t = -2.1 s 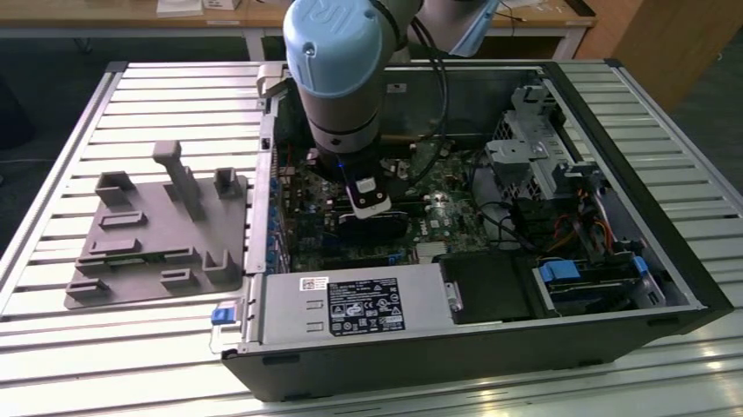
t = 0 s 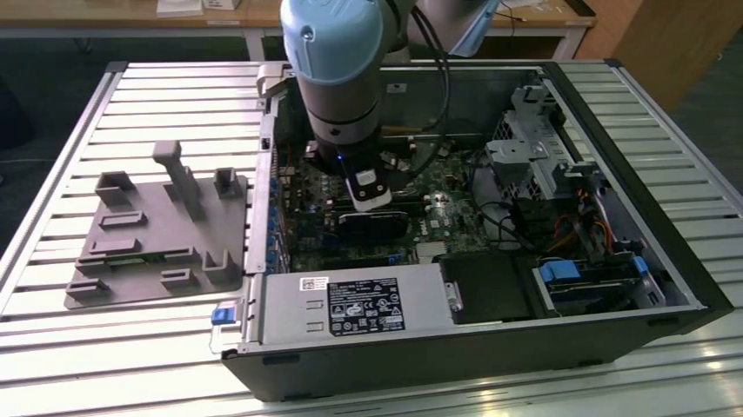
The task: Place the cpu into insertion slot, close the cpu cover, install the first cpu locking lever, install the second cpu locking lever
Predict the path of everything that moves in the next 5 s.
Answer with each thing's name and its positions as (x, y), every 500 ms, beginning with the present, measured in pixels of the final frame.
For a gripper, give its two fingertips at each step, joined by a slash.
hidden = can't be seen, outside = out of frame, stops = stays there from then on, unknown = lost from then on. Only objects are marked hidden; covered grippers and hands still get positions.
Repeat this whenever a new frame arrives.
gripper: (356, 189)/(356, 189) (356, 184)/(356, 184) (357, 184)/(357, 184) (360, 188)/(360, 188) (370, 188)/(370, 188) (379, 188)/(379, 188) (383, 187)/(383, 187) (383, 184)/(383, 184) (384, 181)/(384, 181) (386, 179)/(386, 179) (386, 175)/(385, 175)

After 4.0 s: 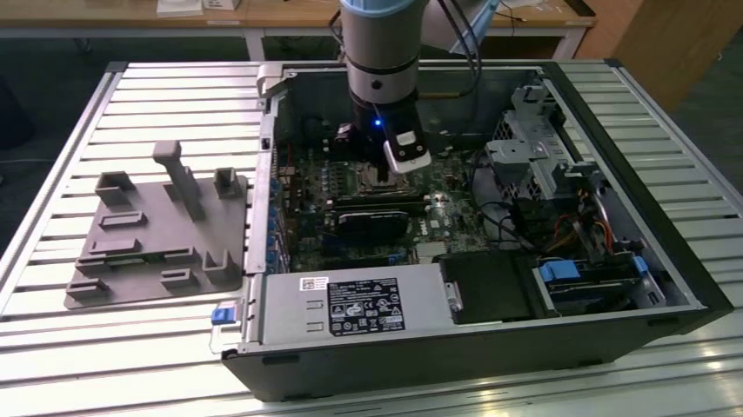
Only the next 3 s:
gripper: (384, 181)/(384, 181) (386, 179)/(386, 179) (386, 175)/(385, 175) (385, 172)/(385, 172) (385, 171)/(385, 171) stops

